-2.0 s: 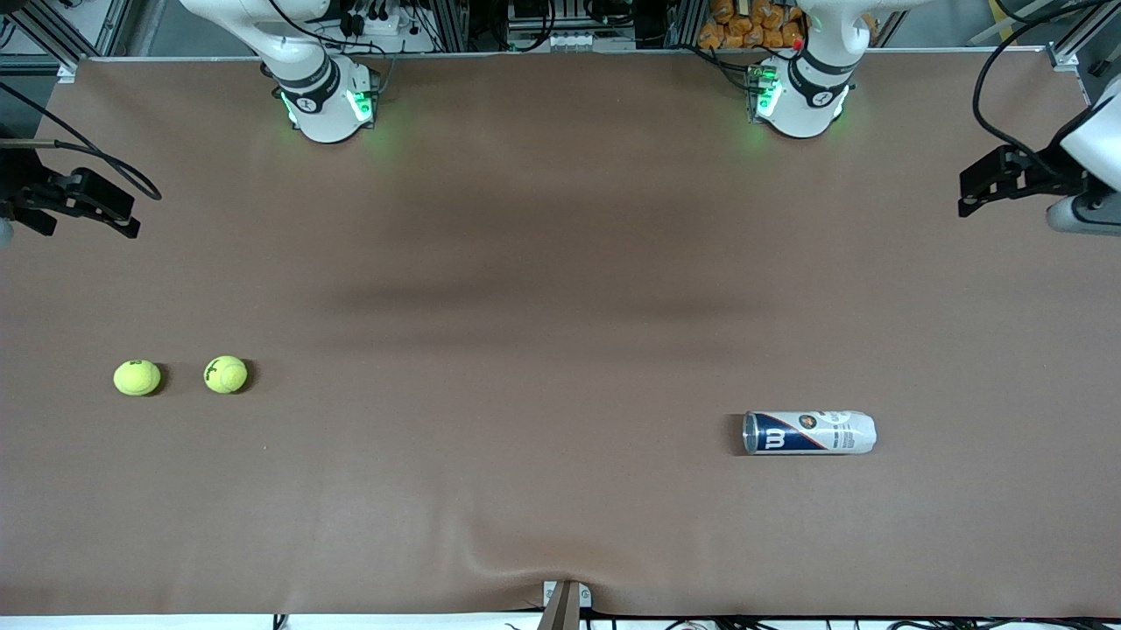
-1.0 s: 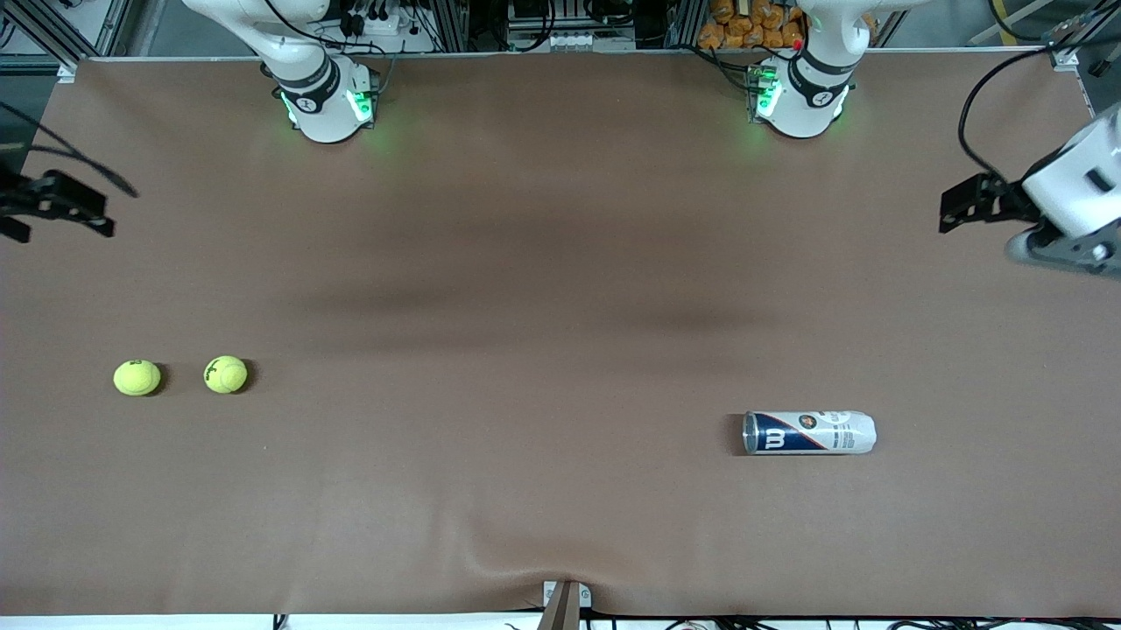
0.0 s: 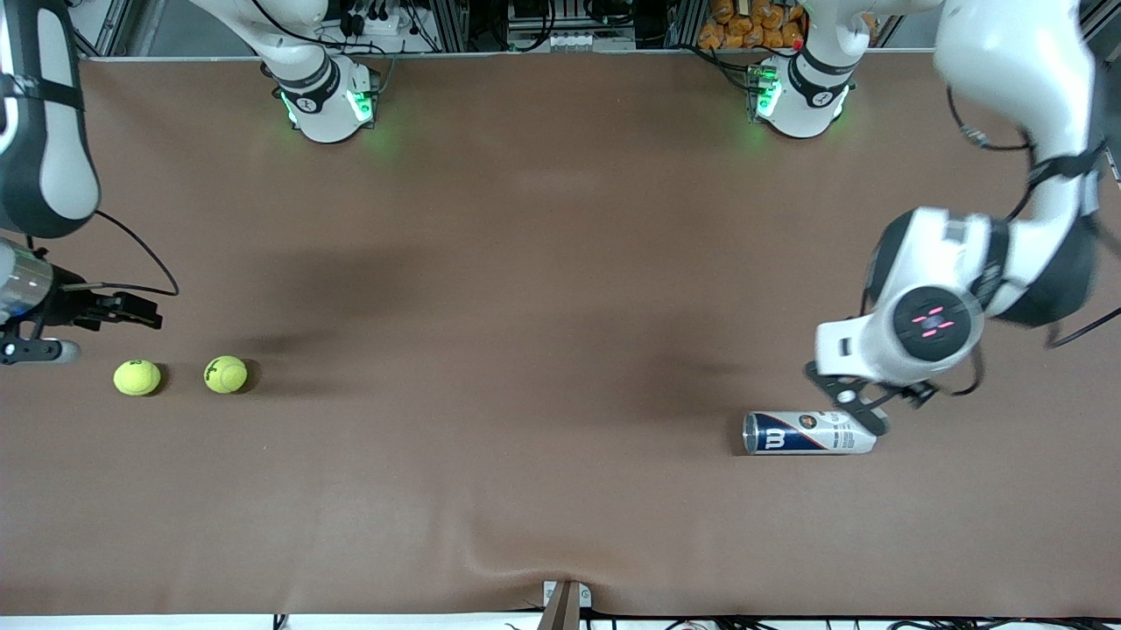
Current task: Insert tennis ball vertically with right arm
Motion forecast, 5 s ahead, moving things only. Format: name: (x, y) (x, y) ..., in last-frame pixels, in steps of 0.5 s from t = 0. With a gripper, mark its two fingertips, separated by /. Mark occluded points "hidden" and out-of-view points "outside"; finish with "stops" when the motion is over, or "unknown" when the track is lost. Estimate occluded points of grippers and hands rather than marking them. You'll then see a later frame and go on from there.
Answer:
yellow tennis ball: (226, 374) (226, 374) (226, 374) (226, 374) (224, 375) (215, 371) (189, 330) (148, 269) (108, 232) (94, 218) (98, 219)
white and blue tennis ball can: (809, 432) (809, 432) (809, 432) (809, 431) (809, 430) (797, 431) (741, 423) (655, 399) (568, 373) (494, 341) (469, 325)
robot's left gripper: (847, 354)/(894, 395) (814, 395)/(840, 441) (804, 407)/(823, 454) (800, 408)/(816, 454) (800, 409)/(816, 454) (800, 416)/(812, 452) (740, 410)/(750, 447) (651, 374)/(663, 412) (571, 363)/(585, 402) (460, 319)/(479, 357) (444, 321)/(466, 354)
robot's right gripper: (101, 325)/(158, 324) (135, 348)/(188, 347) (178, 364)/(226, 363) (200, 375)/(245, 375) (212, 378)/(246, 378) (205, 381)/(237, 380) (173, 334)/(210, 332) (131, 261)/(175, 261) (83, 213)/(132, 212) stops

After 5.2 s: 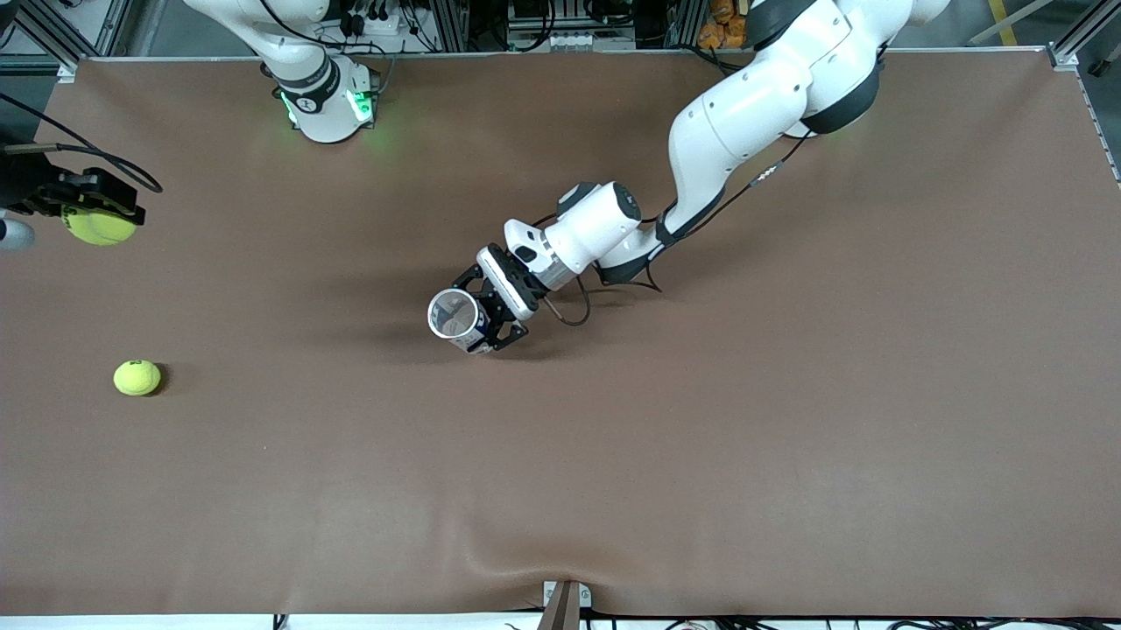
yellow tennis ball: (100, 219) (193, 252) (312, 283) (391, 292) (424, 307) (444, 316) (454, 319) (451, 320) (452, 319) (457, 314) (463, 319)
robot's right gripper: (94, 219)/(142, 218) (186, 249)/(230, 252) (308, 277)/(347, 287) (382, 279)/(421, 292) (416, 298)/(452, 311) (437, 306)/(472, 318) (441, 308)/(476, 320) (429, 305)/(477, 323) (407, 305)/(457, 325) (391, 306)/(442, 325) (395, 306)/(446, 322)

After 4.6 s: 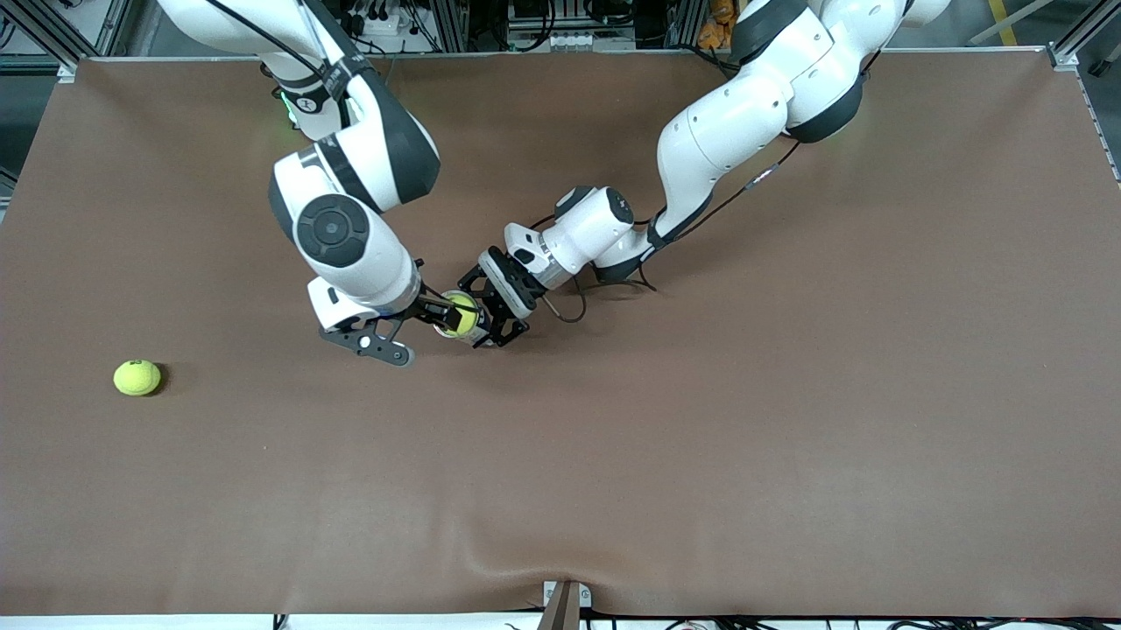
yellow tennis ball: (137, 376) (137, 376) (137, 376) (137, 376) (137, 376) (137, 376) (137, 376) (135, 377) (136, 375) (159, 354) (239, 322)
robot's right gripper: (393, 305)/(444, 323) (378, 308)/(431, 321) (230, 313)/(288, 318) (81, 322)/(140, 319) (40, 352)/(99, 344) (65, 368)/(119, 358) (95, 375)/(146, 366) (104, 379)/(154, 371) (118, 382)/(152, 376) (133, 357)/(167, 351) (222, 316)/(258, 321)

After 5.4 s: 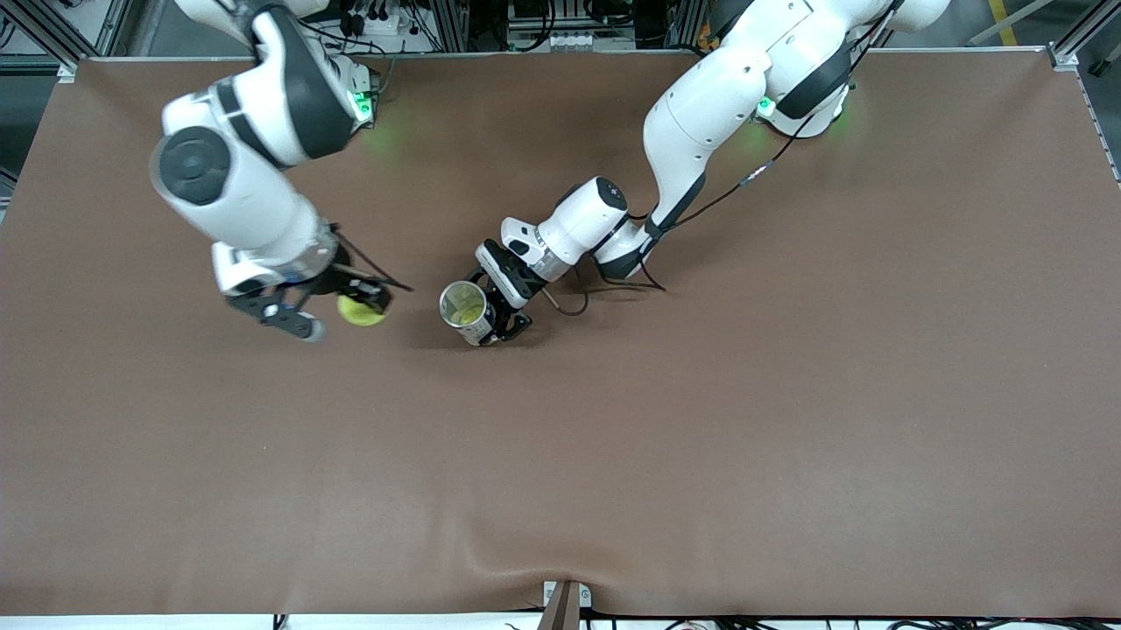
yellow tennis ball: (363, 304) (398, 307) (433, 310) (462, 310) (473, 306) stops
robot's left gripper: (458, 311)/(480, 342) (460, 311)/(481, 343) (461, 312)/(482, 344) (462, 313)/(484, 344) (466, 312)/(487, 344) (467, 311)/(490, 344) (470, 305)/(495, 341) (479, 293)/(504, 330) (520, 295)/(547, 332) (623, 330)/(662, 363) (768, 371)/(822, 395)
robot's right gripper: (347, 293)/(381, 307) (422, 301)/(453, 320) (451, 292)/(482, 309) (442, 292)/(481, 316) (429, 295)/(474, 322) (310, 275)/(366, 296) (177, 225)/(242, 235) (97, 191)/(166, 199) (87, 235)/(156, 242) (66, 253)/(138, 259) (61, 251)/(135, 257)

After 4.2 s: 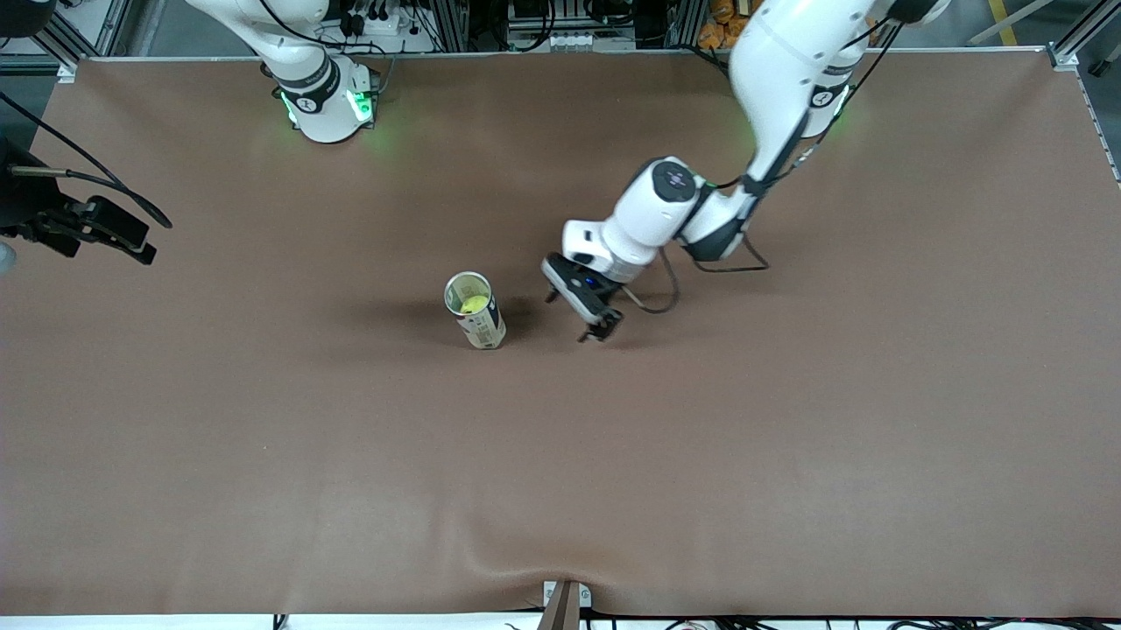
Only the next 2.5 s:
robot's left gripper: (550, 304)/(581, 340) (686, 351)/(731, 382) (807, 363)/(865, 384) (892, 308)/(958, 318) (974, 274)/(1047, 279) (1014, 215)/(1097, 218)
robot's right gripper: (80, 251)/(150, 257) (61, 250)/(135, 256) (61, 250)/(135, 256) (75, 225)/(148, 230) (84, 223)/(157, 226) (84, 223)/(157, 226)

